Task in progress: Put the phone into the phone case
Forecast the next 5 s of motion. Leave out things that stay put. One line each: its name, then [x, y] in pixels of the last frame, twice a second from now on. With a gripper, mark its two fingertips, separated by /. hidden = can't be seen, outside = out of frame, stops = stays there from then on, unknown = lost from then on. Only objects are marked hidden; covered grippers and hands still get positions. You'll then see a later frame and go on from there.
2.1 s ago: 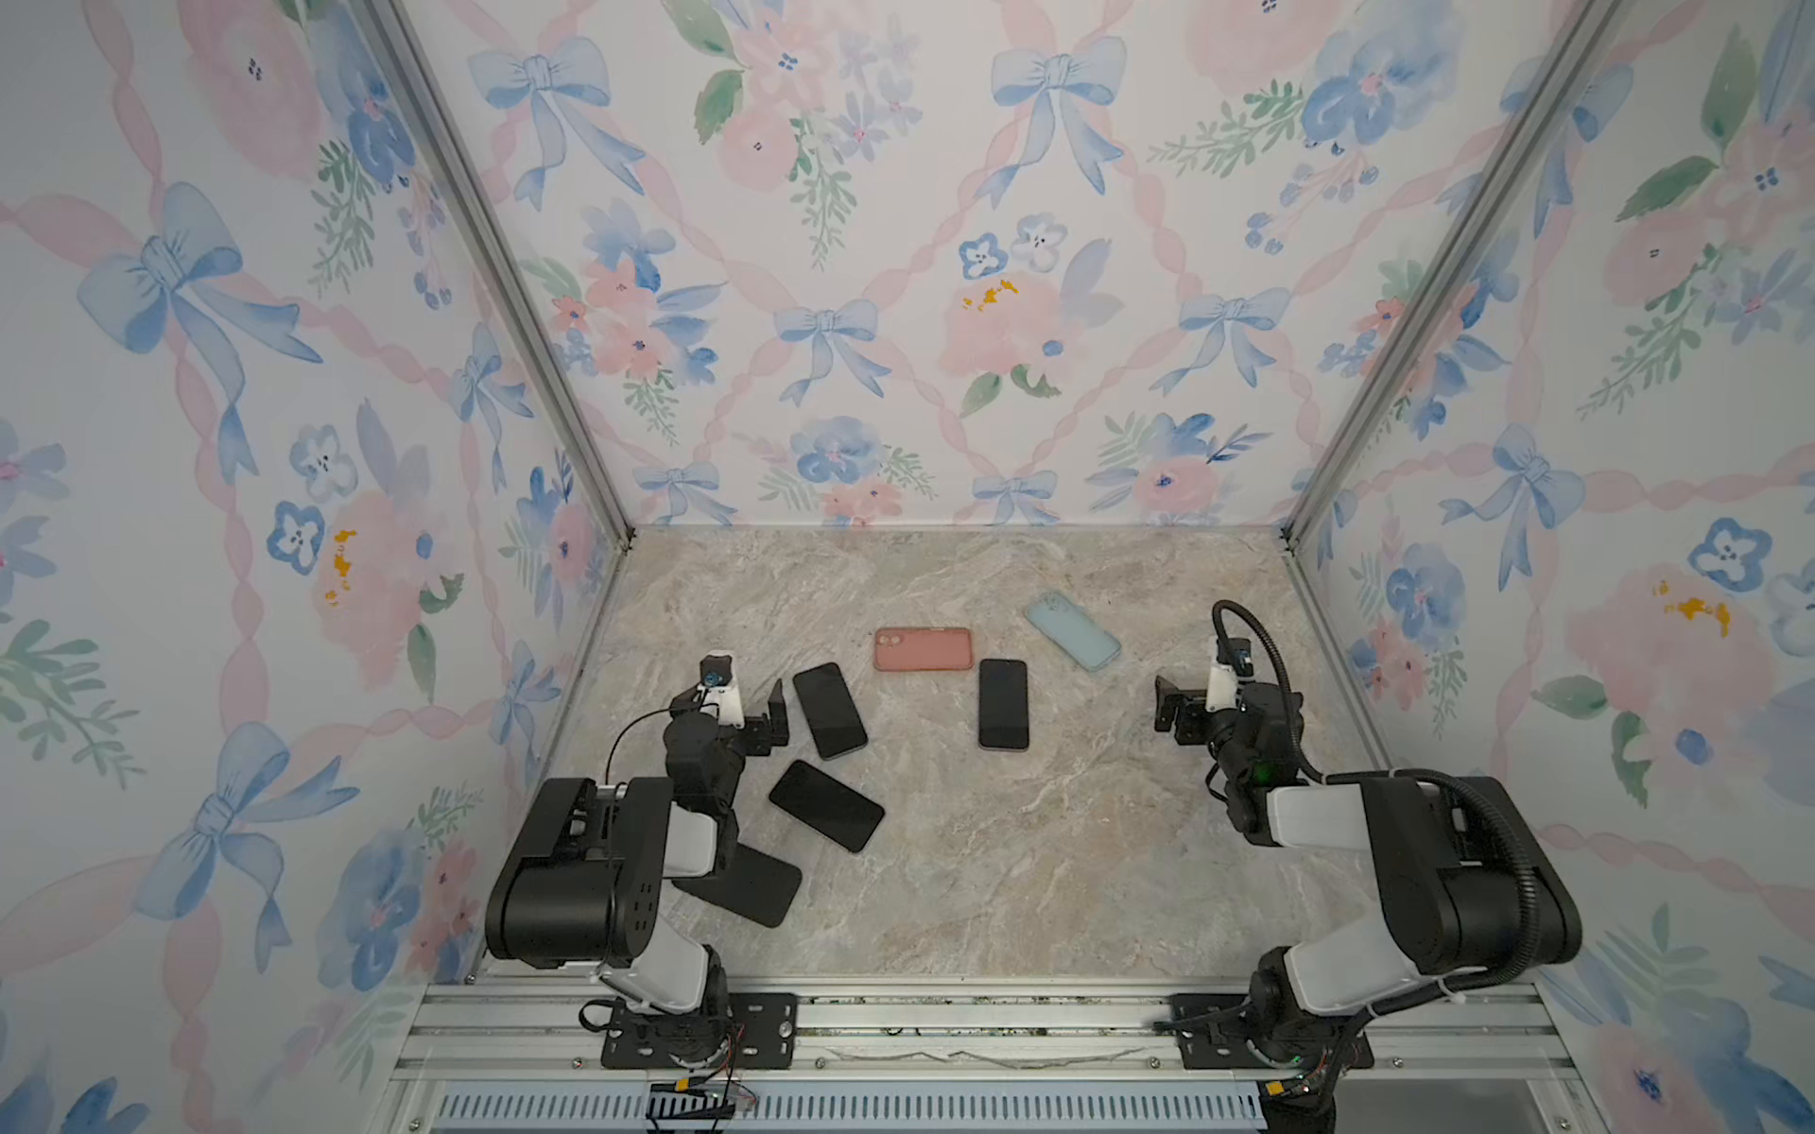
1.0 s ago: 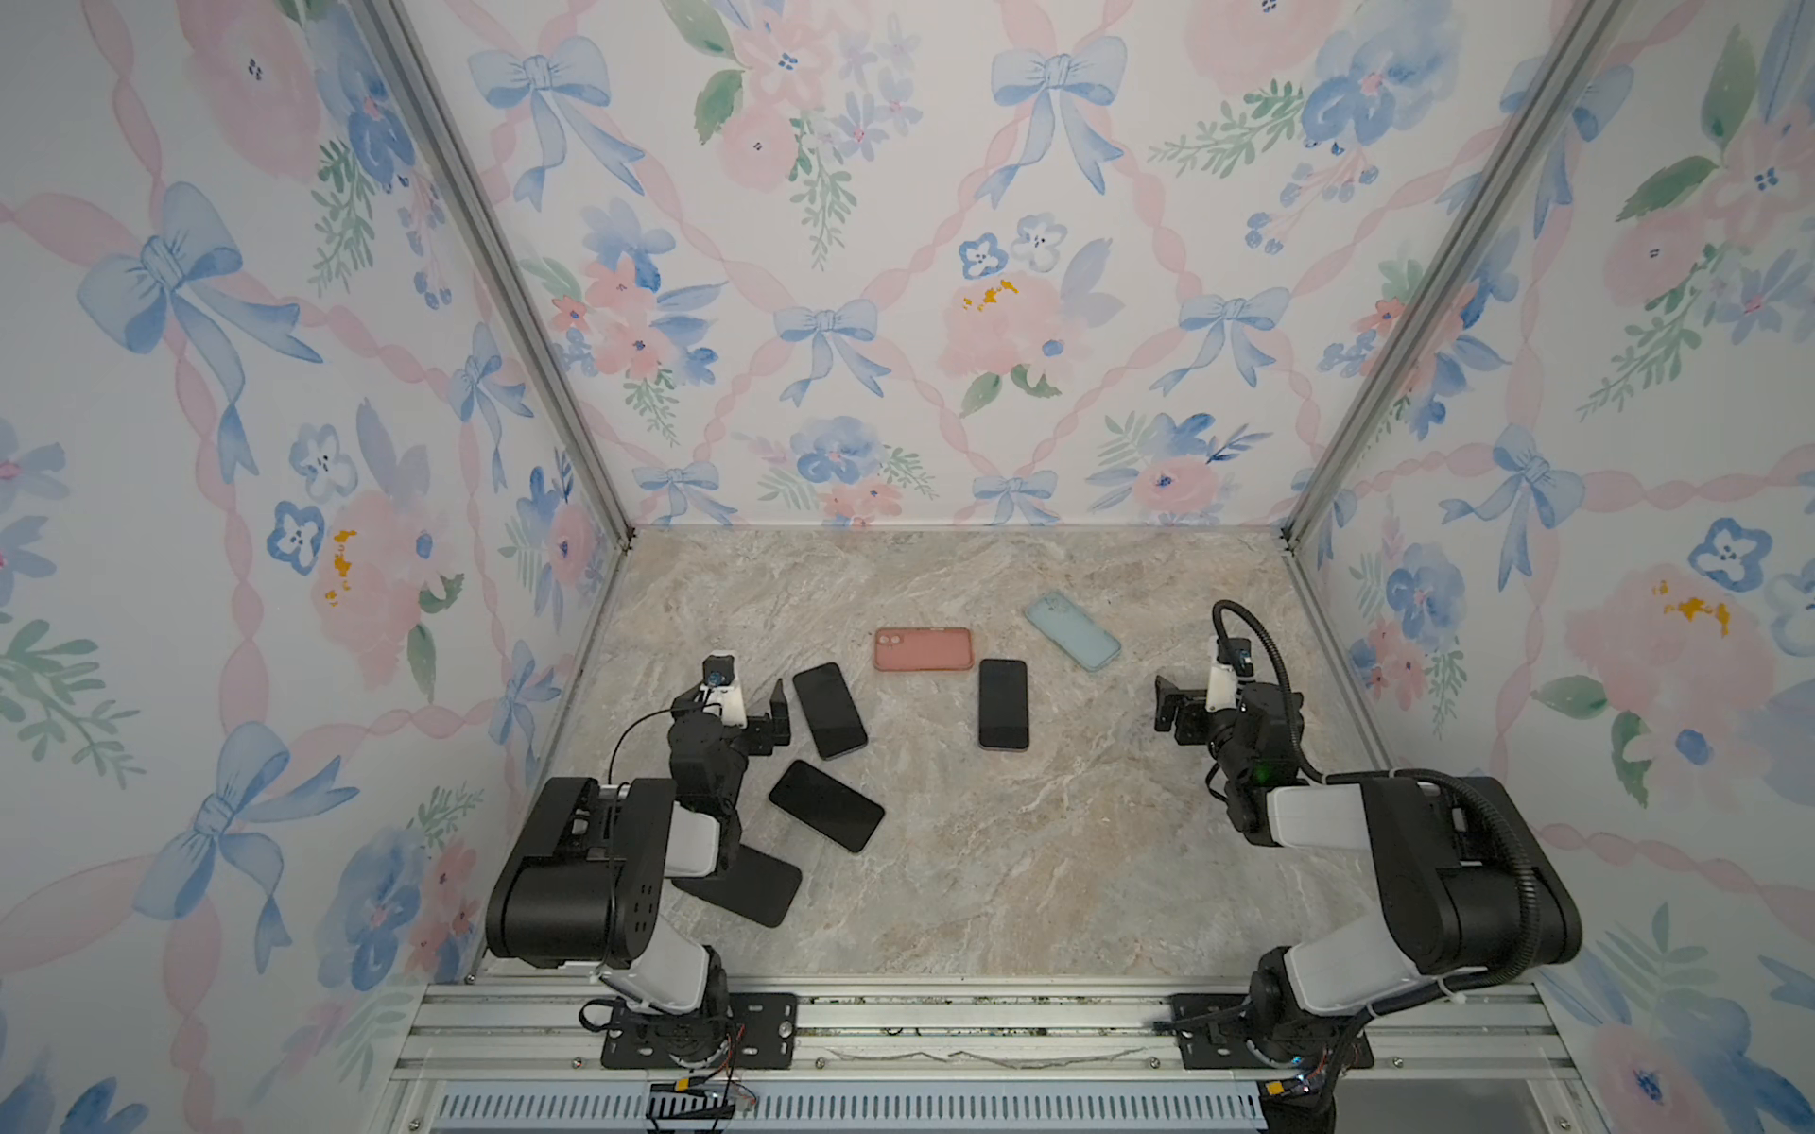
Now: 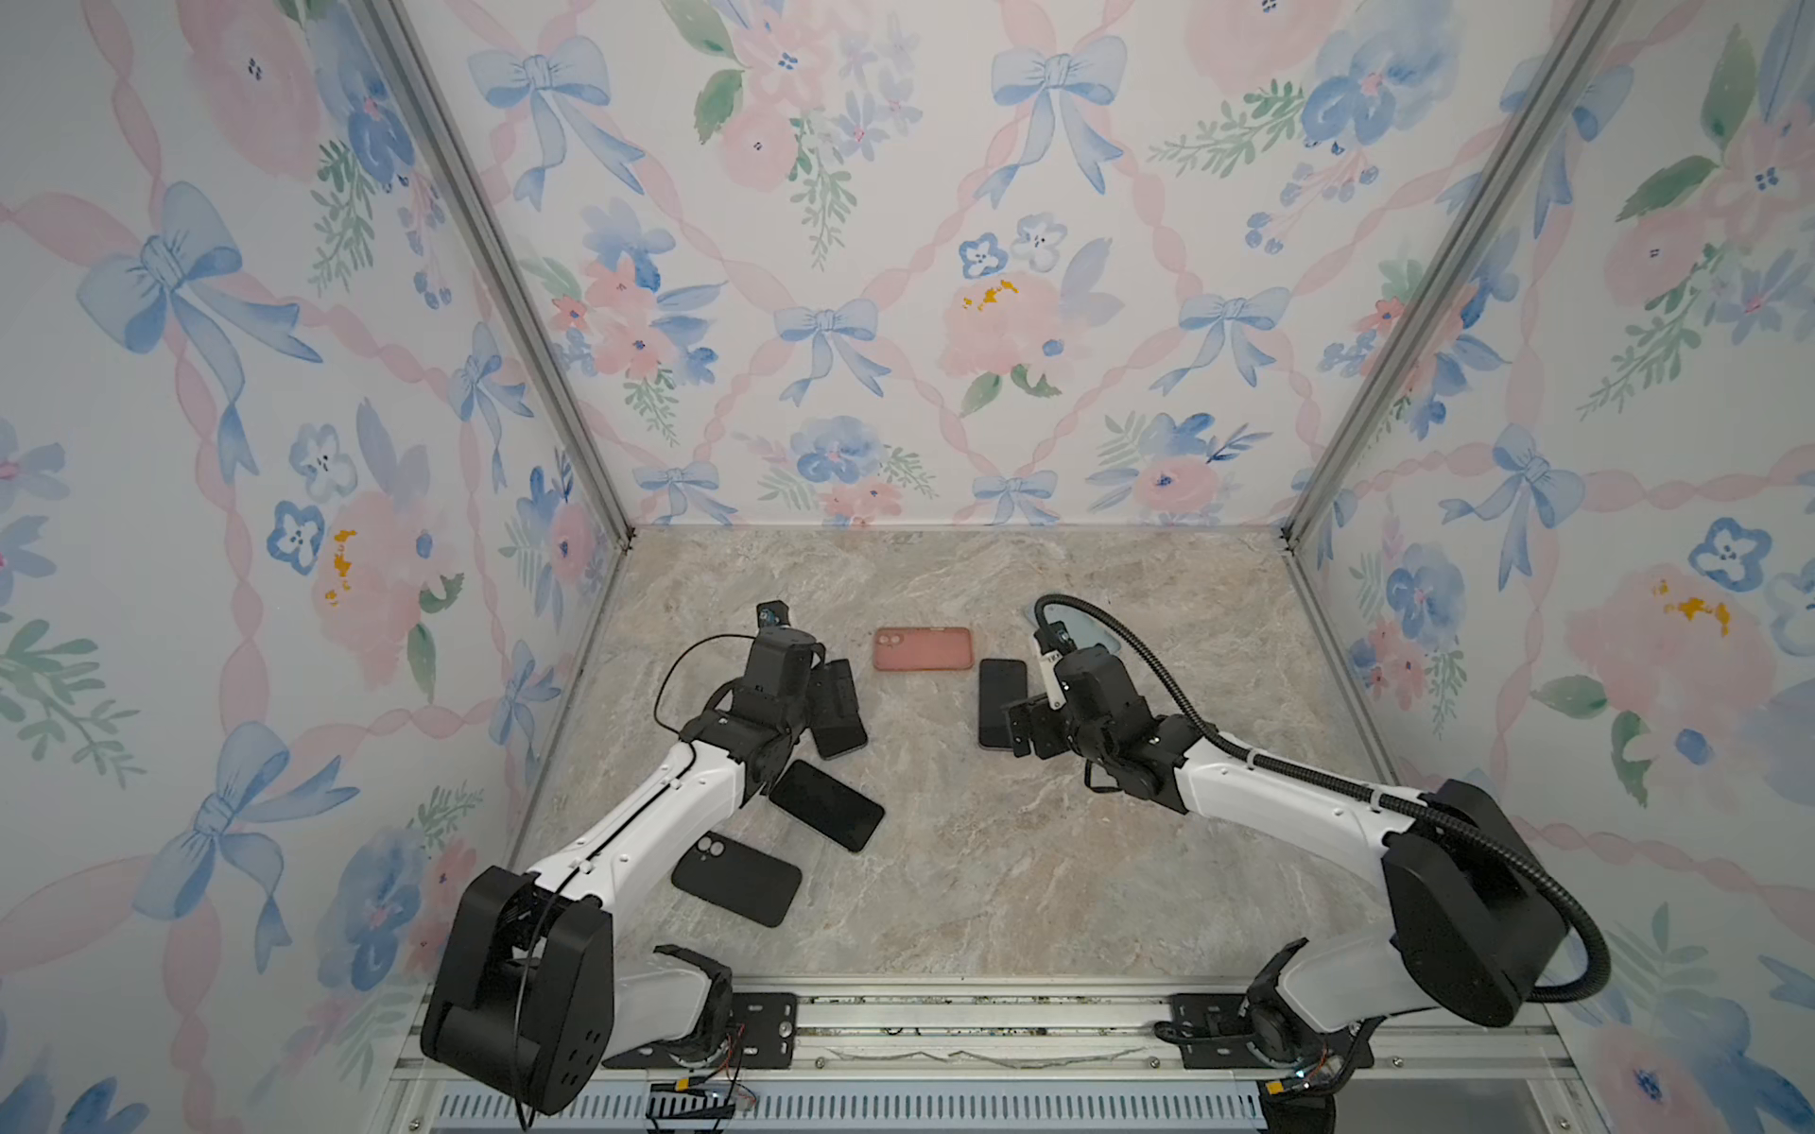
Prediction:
pink phone case: [922, 649] [922, 649] [922, 649] [922, 649] [922, 649] [922, 649] [922, 650] [923, 657] [927, 680] [927, 700] [925, 709]
robot's left gripper: [777, 685]/[845, 674] [803, 725]/[866, 711] [846, 713]/[906, 701] [873, 700]/[927, 689] [877, 687]/[922, 672] [878, 677]/[922, 662] [876, 667]/[917, 650] [875, 664]/[915, 647] [879, 668]/[919, 651] [889, 691]/[931, 675] [900, 719]/[943, 705]
robot's right gripper: [1005, 709]/[1068, 688] [987, 716]/[1050, 696] [996, 697]/[1055, 687] [989, 655]/[1041, 646] [962, 618]/[1006, 611] [949, 619]/[981, 619] [944, 623]/[967, 623] [949, 637]/[966, 636] [936, 669]/[953, 668] [938, 700]/[955, 697] [937, 726]/[955, 722]

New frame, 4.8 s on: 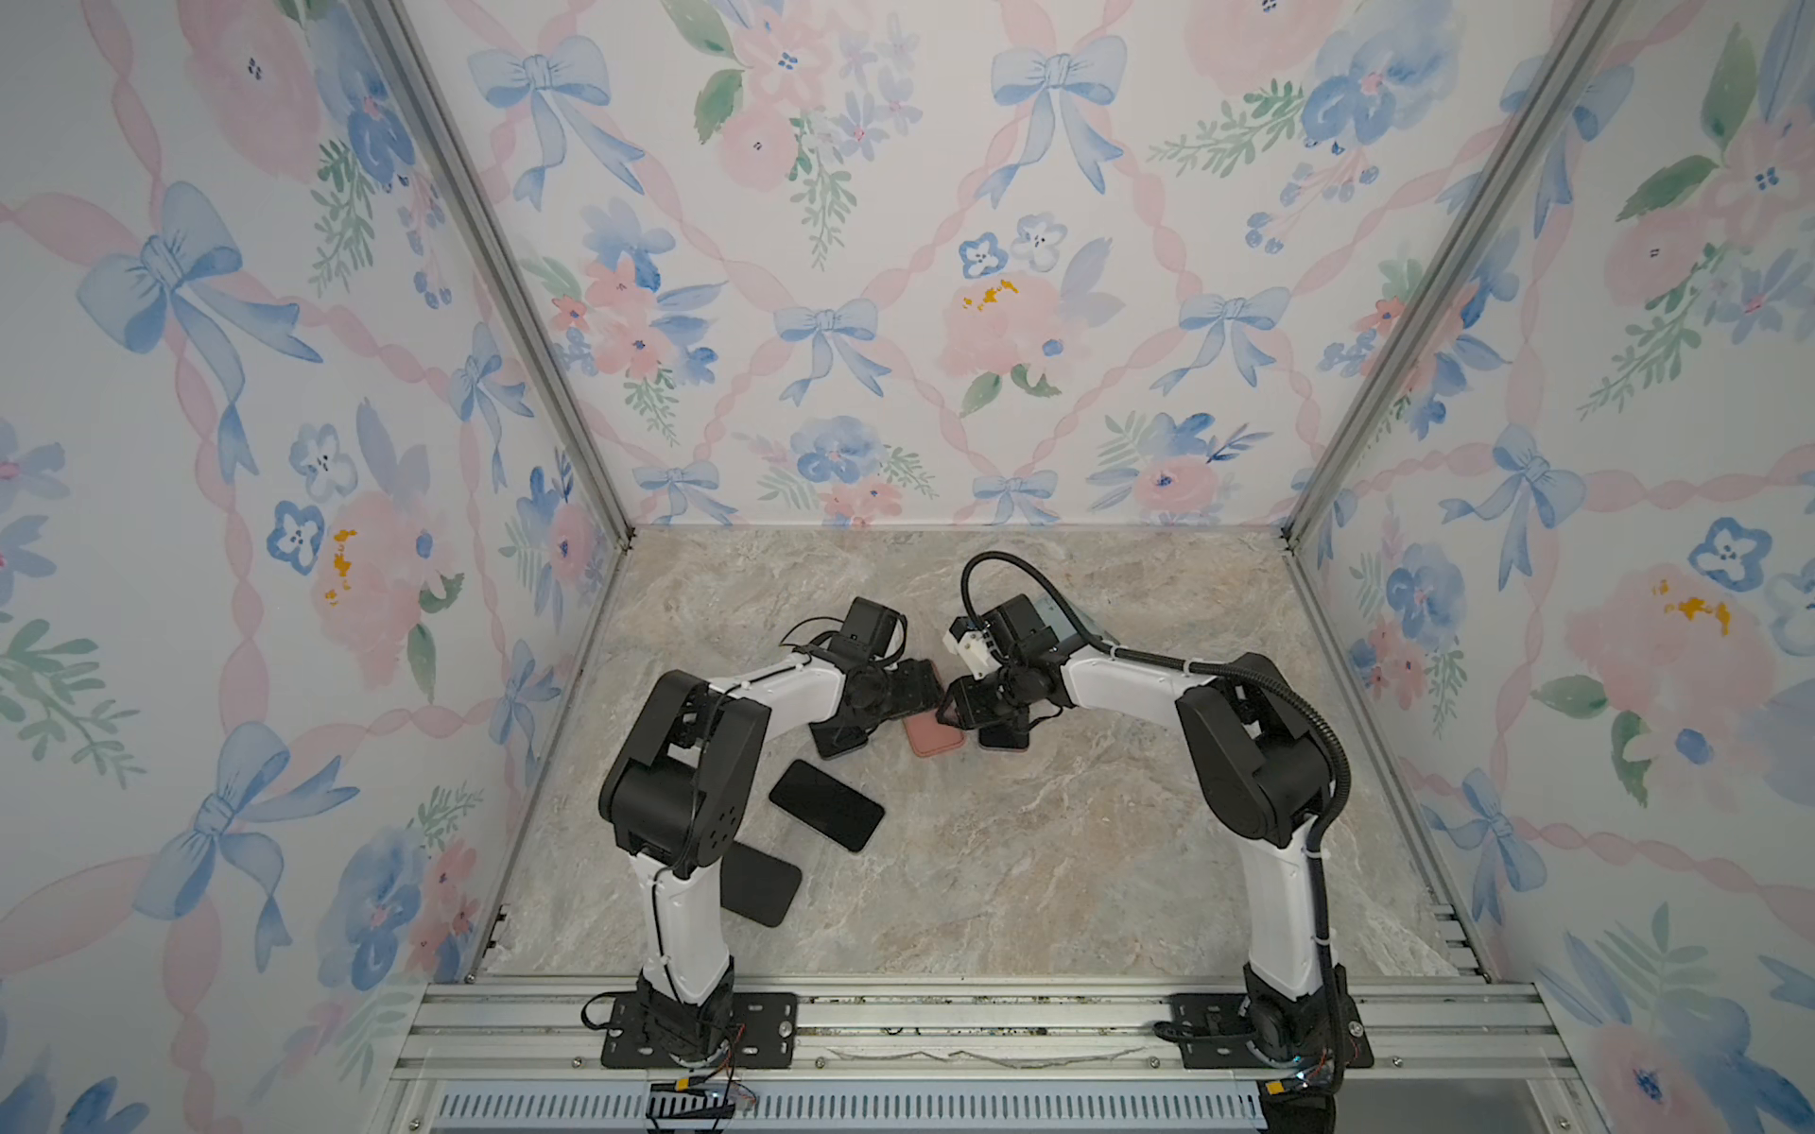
robot's left gripper: [900, 710]/[943, 697] [899, 735]/[942, 720] [900, 738]/[943, 723] [908, 739]/[952, 724] [908, 734]/[954, 720] [897, 727]/[944, 713] [899, 706]/[946, 692] [934, 676]/[972, 663] [962, 688]/[989, 675] [989, 685]/[1004, 677] [993, 686]/[999, 683]
robot's right gripper: [937, 719]/[954, 715] [949, 735]/[969, 731] [987, 702]/[1031, 699] [985, 708]/[1037, 707] [980, 717]/[1036, 722] [975, 717]/[1034, 722] [982, 721]/[1032, 724] stops

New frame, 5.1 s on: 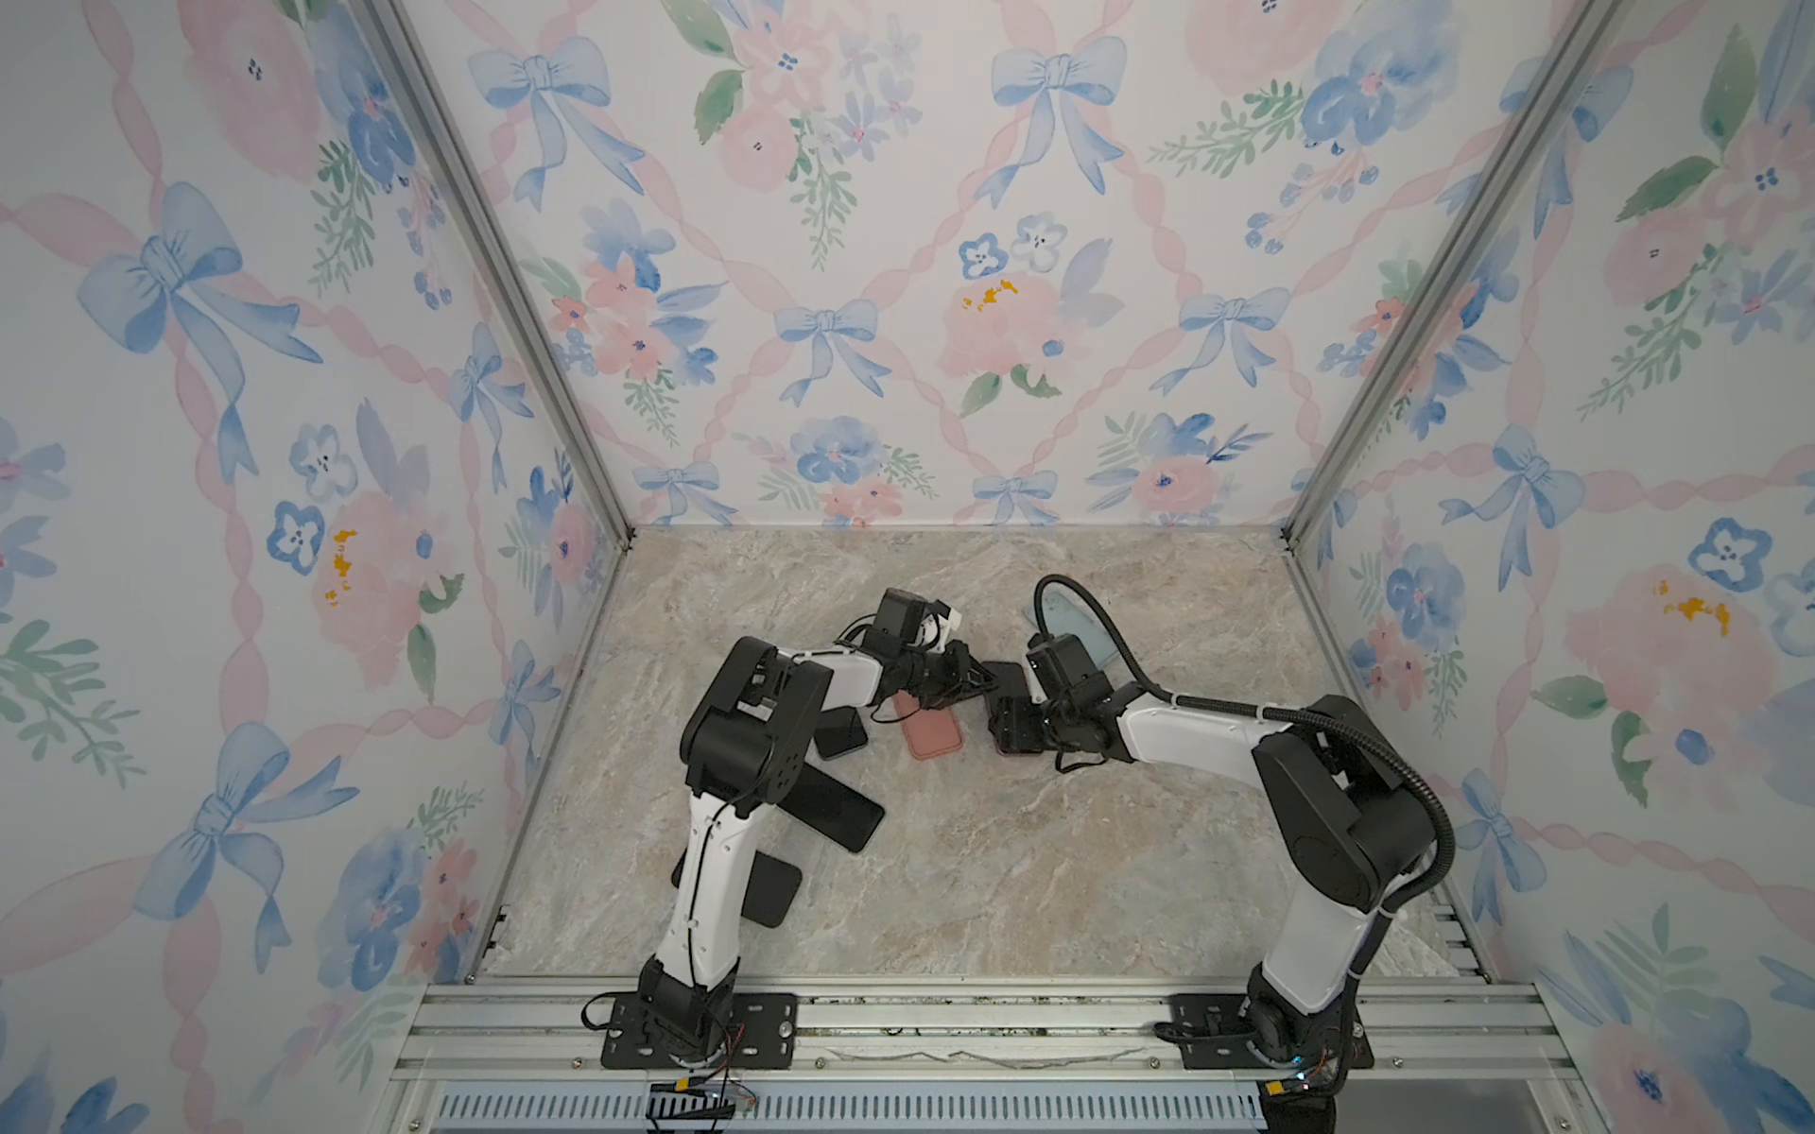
black phone: [1010, 706] [1012, 714] [1010, 706] [1004, 682] [1001, 665] [1000, 662] [1000, 668] [998, 689] [995, 706] stops
robot's left gripper: [994, 687]/[998, 684] [999, 689]/[1001, 688] [992, 684]/[993, 682] [978, 665]/[979, 663] [980, 651]/[980, 650] [978, 648]/[979, 646] [967, 656]/[975, 641] [897, 614]/[923, 597] [895, 652]/[923, 639] stops
robot's right gripper: [994, 725]/[1036, 726] [1008, 728]/[1060, 728] [1022, 723]/[1053, 752] [1016, 699]/[1026, 729] [1034, 680]/[1035, 703] [1031, 683]/[1031, 694] [1028, 683]/[1028, 687] [1026, 705]/[1027, 708] [1024, 713]/[1026, 716] stops

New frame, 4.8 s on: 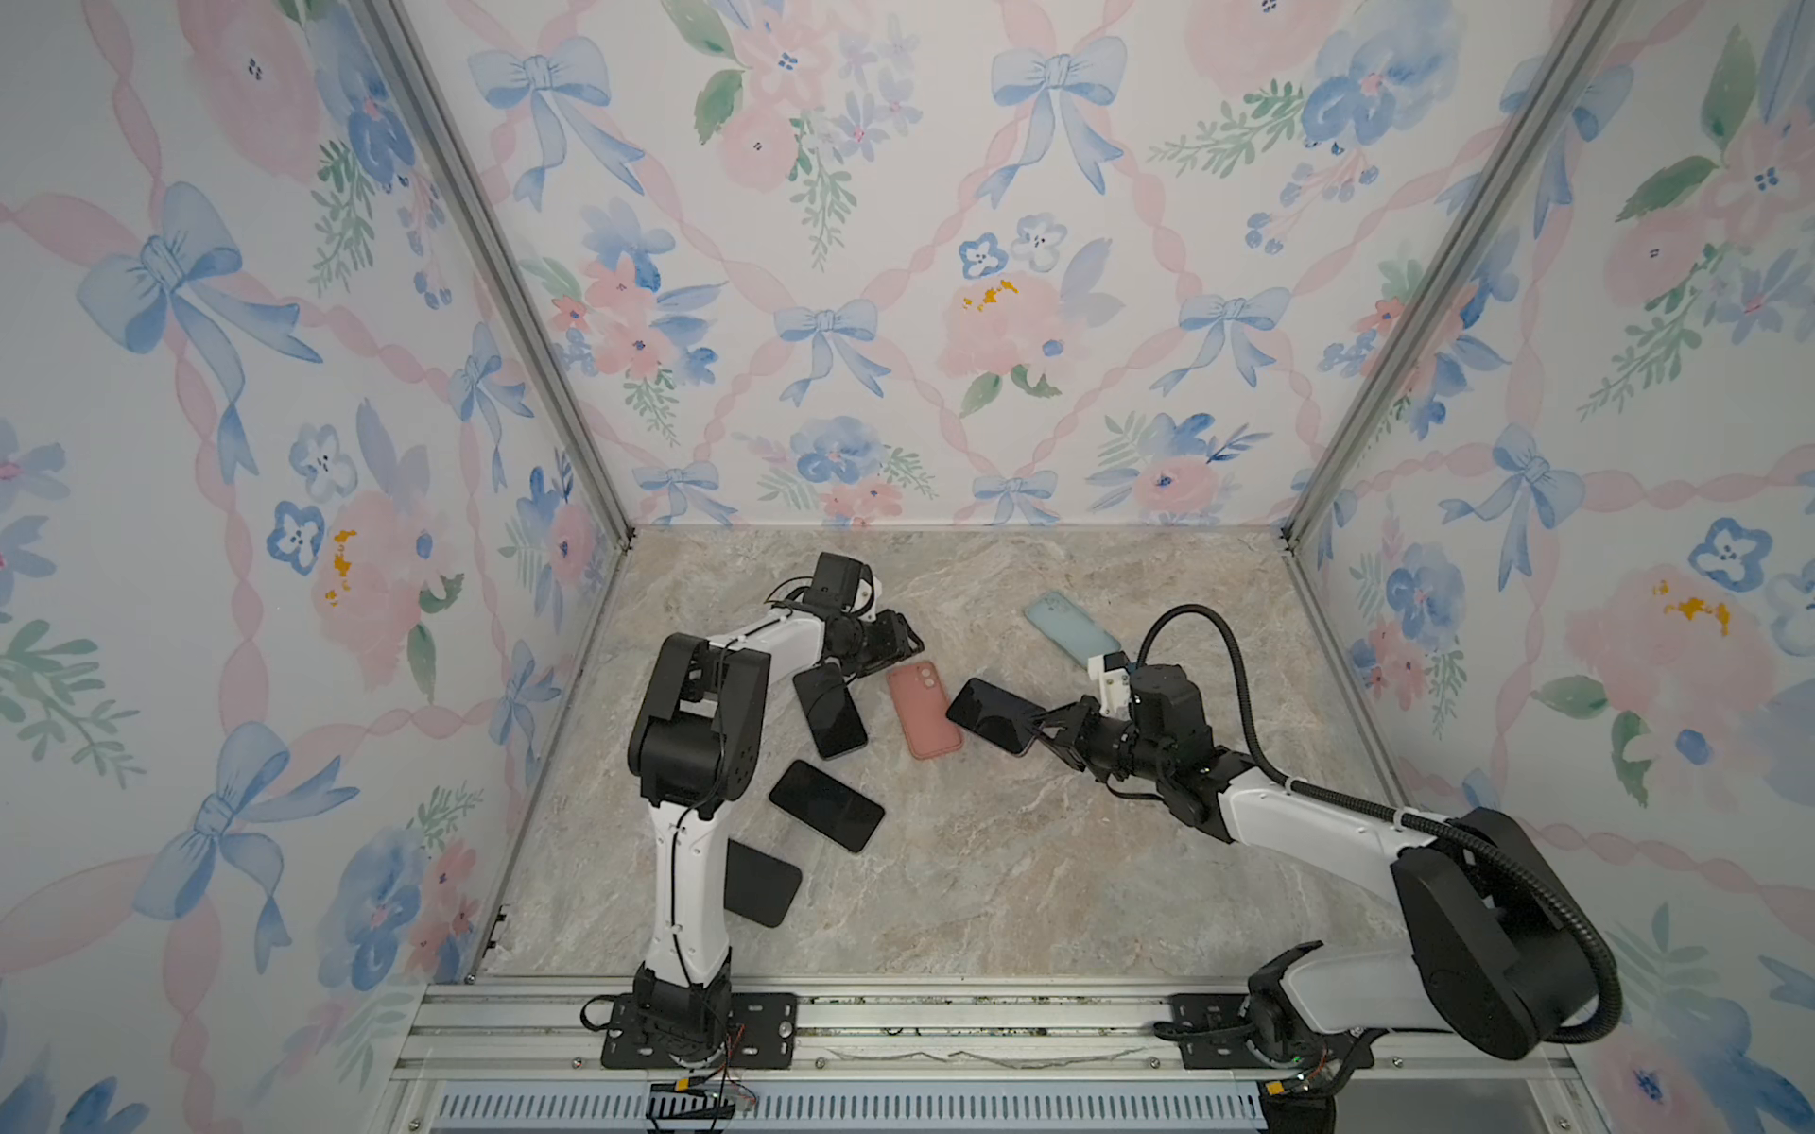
pink phone case: [925, 709] [927, 714] [956, 752] [969, 769] [973, 774] [973, 774] [974, 774] [976, 773] stops
black phone: [998, 714] [998, 717] [1003, 717] [996, 732] [989, 747] [985, 755] [980, 756] [974, 756] [978, 765] [986, 773] [990, 774]
robot's left gripper: [896, 658]/[922, 646] [899, 671]/[924, 660] [912, 713]/[935, 704] [915, 746]/[938, 735] [914, 729]/[937, 716] [922, 732]/[945, 720] [925, 742]/[948, 730] [925, 747]/[949, 736] [928, 755]/[953, 744] [933, 768]/[958, 757] [929, 777]/[955, 767]
robot's right gripper: [1025, 723]/[1028, 725] [1029, 722]/[1031, 724] [1035, 720]/[1038, 723] [1031, 733]/[1033, 736] [1021, 748]/[1022, 751] [1015, 759]/[1018, 762] [1012, 761]/[1014, 764] [1007, 760]/[1009, 763] [1013, 776]/[1019, 783] [1013, 777]/[1030, 791] [1024, 768]/[1057, 780]

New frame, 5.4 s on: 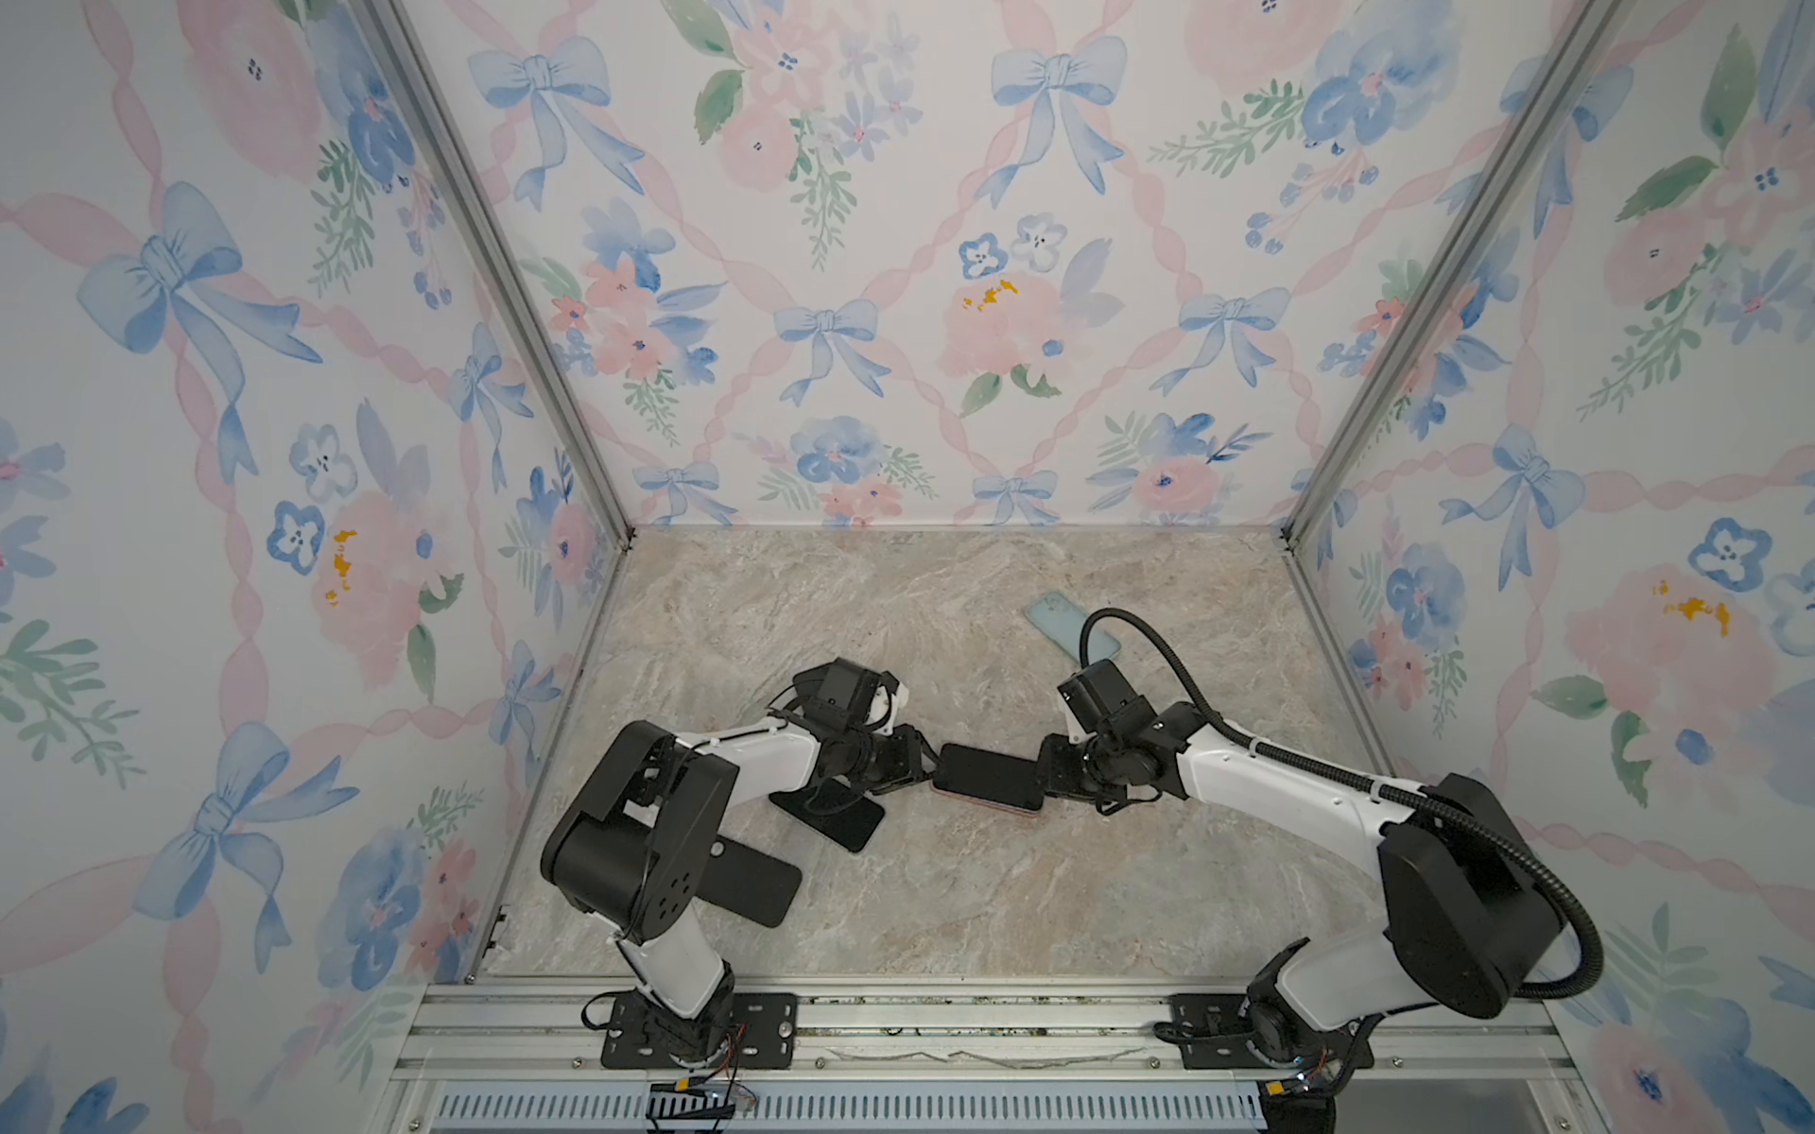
robot's right gripper: [1031, 780]/[1058, 785] [1032, 798]/[1051, 801] [1030, 806]/[1041, 808] [1033, 808]/[1039, 809] [1034, 810]/[1039, 811] [1030, 809]/[1034, 810] [1025, 790]/[1048, 787] [1007, 758]/[1040, 748] [1002, 772]/[1026, 764] [1001, 785]/[1021, 782] [1014, 795]/[1031, 794]

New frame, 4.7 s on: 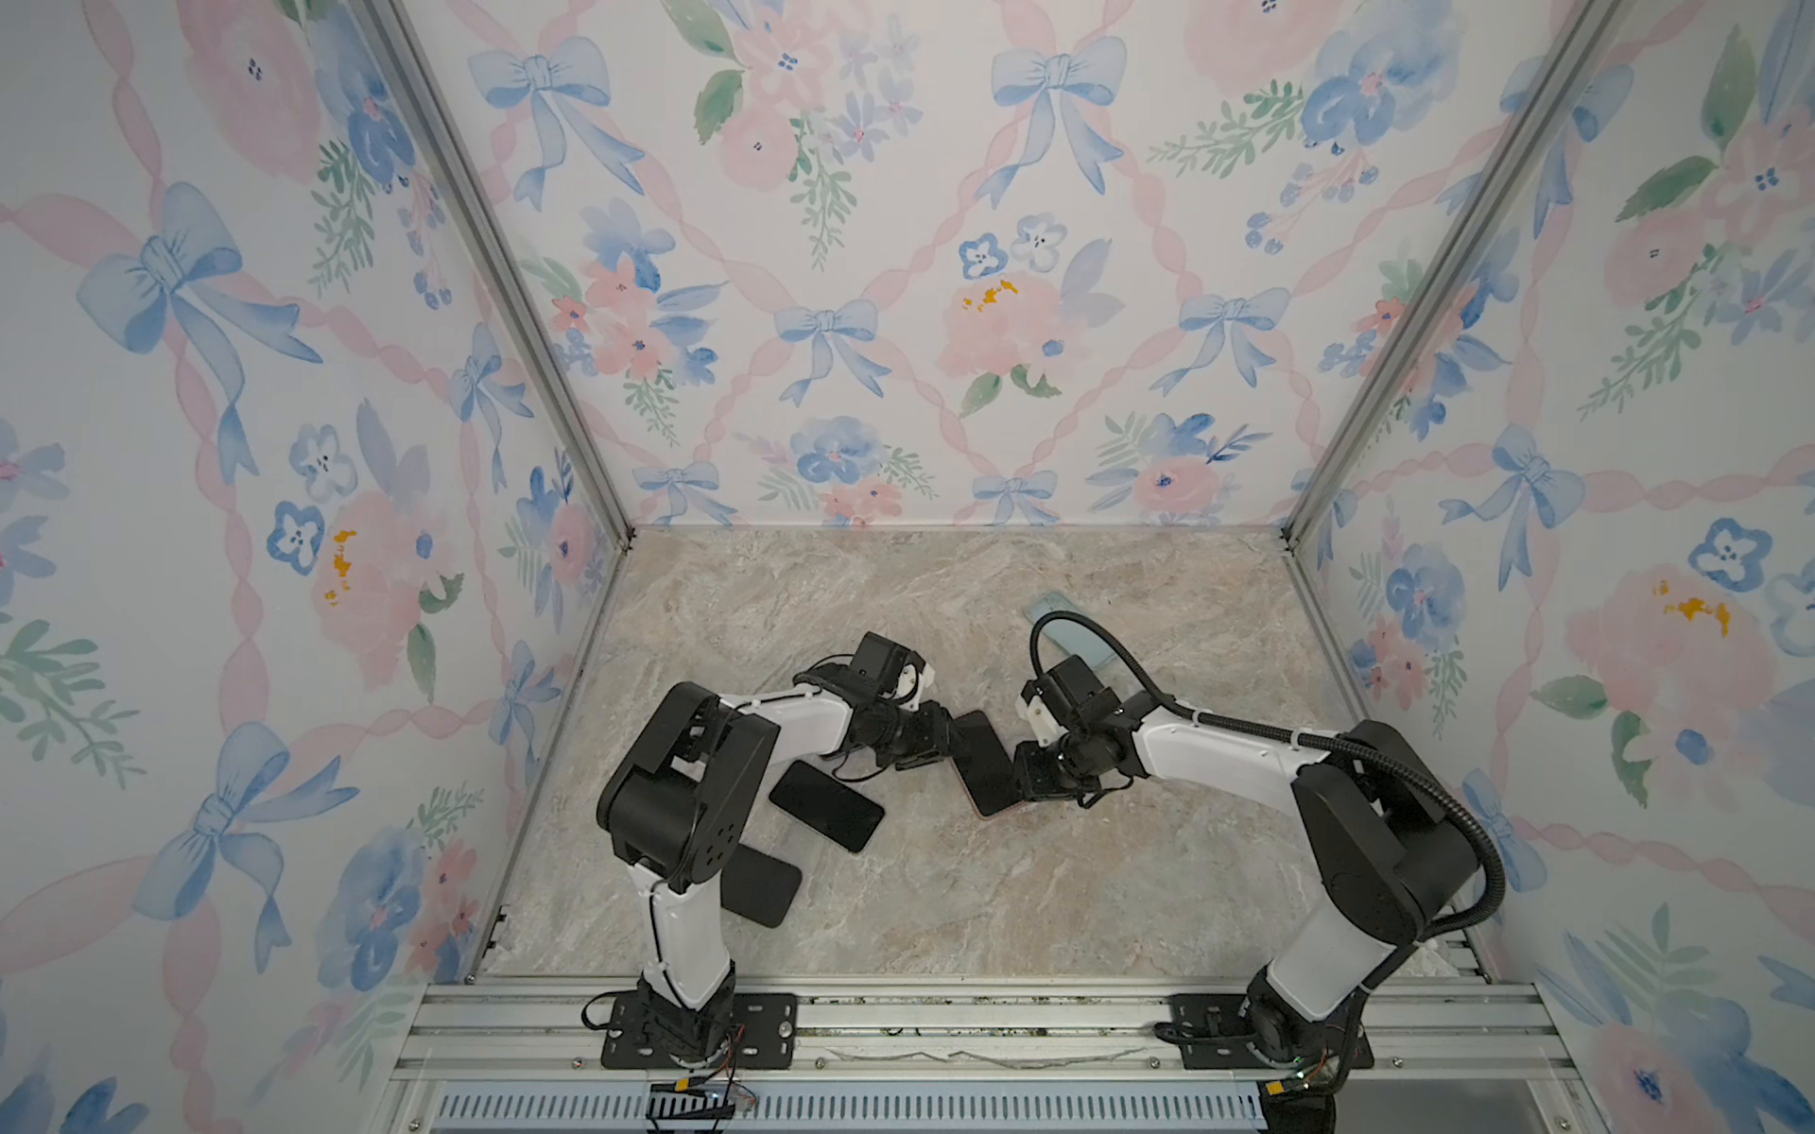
robot's left gripper: [945, 756]/[969, 748] [955, 792]/[977, 786] [957, 792]/[975, 787] [958, 792]/[975, 787] [959, 790]/[975, 786] [958, 792]/[978, 786] [962, 794]/[981, 788] [962, 794]/[981, 788] [948, 769]/[968, 762] [949, 749]/[967, 741] [955, 747]/[974, 740]
robot's right gripper: [1008, 790]/[1028, 789] [1013, 795]/[1026, 794] [1011, 799]/[1018, 799] [1012, 799]/[1017, 798] [1011, 798]/[1015, 797] [1010, 792]/[1029, 791] [1004, 796]/[1019, 796] [1008, 796]/[1017, 796] [1007, 744]/[1022, 745] [999, 725]/[1014, 726] [993, 720]/[1007, 722]

